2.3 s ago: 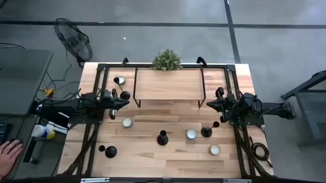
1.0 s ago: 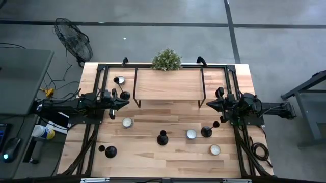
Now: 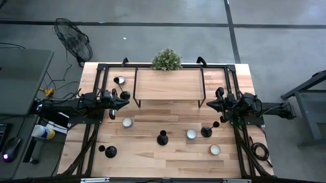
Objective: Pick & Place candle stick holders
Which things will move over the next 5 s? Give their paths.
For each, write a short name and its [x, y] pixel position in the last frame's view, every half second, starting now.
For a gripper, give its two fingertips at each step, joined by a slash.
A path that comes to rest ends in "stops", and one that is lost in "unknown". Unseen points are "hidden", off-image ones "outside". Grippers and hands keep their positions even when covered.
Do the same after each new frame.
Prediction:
robot's right gripper: [206, 104]/[206, 104] [206, 104]/[206, 104] [206, 104]/[206, 104] [206, 105]/[206, 105] [211, 96]/[211, 96] [221, 95]/[221, 95] [228, 99]/[229, 98] [228, 114]/[231, 110] [230, 123]/[232, 119] [223, 125]/[224, 120] [220, 123]/[218, 117]

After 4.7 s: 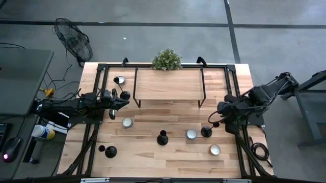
black candlestick holder: [209, 130] [209, 130] [209, 130] [209, 130] [209, 128] [208, 121] [198, 116] [189, 88] [192, 76] [196, 70] [196, 68]
robot's right gripper: [221, 123]/[221, 117] [218, 123]/[216, 118] [216, 124]/[213, 119] [216, 125]/[213, 121] [216, 124]/[216, 123] [217, 120]/[217, 120] [211, 112]/[211, 112] [198, 83]/[198, 83] [202, 67]/[202, 67] [203, 63]/[203, 63] [202, 62]/[202, 62]

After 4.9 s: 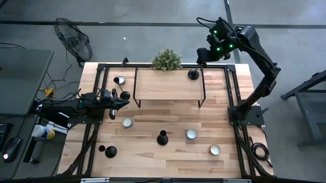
robot's right gripper: [202, 62]/[202, 62] [202, 62]/[202, 62] [202, 62]/[204, 61] [203, 61]/[205, 61] [203, 60]/[205, 60] [206, 66]/[209, 65] [214, 92]/[216, 90] [214, 114]/[215, 111] [209, 126]/[208, 123] [217, 137]/[217, 133] [220, 142]/[222, 140]

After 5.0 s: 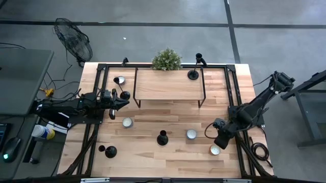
robot's right gripper: [220, 142]/[222, 140] [219, 145]/[222, 143] [216, 148]/[221, 146] [218, 148]/[221, 146] [220, 147]/[220, 147] [218, 147]/[218, 147] [209, 129]/[209, 129] [189, 111]/[189, 111] [168, 94]/[168, 94] [154, 85]/[154, 85] [155, 87]/[155, 87]

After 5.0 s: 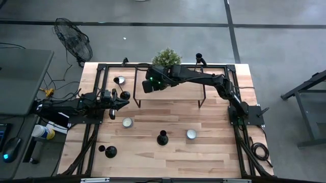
robot's right gripper: [155, 87]/[155, 87] [158, 86]/[158, 86] [157, 85]/[157, 85] [154, 80]/[154, 80] [153, 80]/[153, 80] [153, 81]/[153, 81] [153, 82]/[153, 82] [153, 82]/[153, 82] [153, 82]/[153, 82] [150, 82]/[154, 81] [151, 82]/[156, 81]

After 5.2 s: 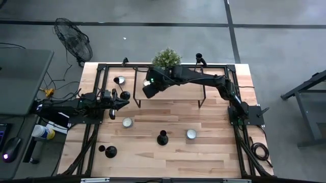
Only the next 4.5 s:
robot's right gripper: [153, 89]/[155, 87] [153, 92]/[153, 92] [151, 85]/[151, 85] [146, 78]/[146, 78] [149, 76]/[149, 76] [162, 90]/[162, 90] [171, 111]/[171, 111] [184, 128]/[185, 123] [178, 142]/[177, 136] [165, 140]/[166, 132]

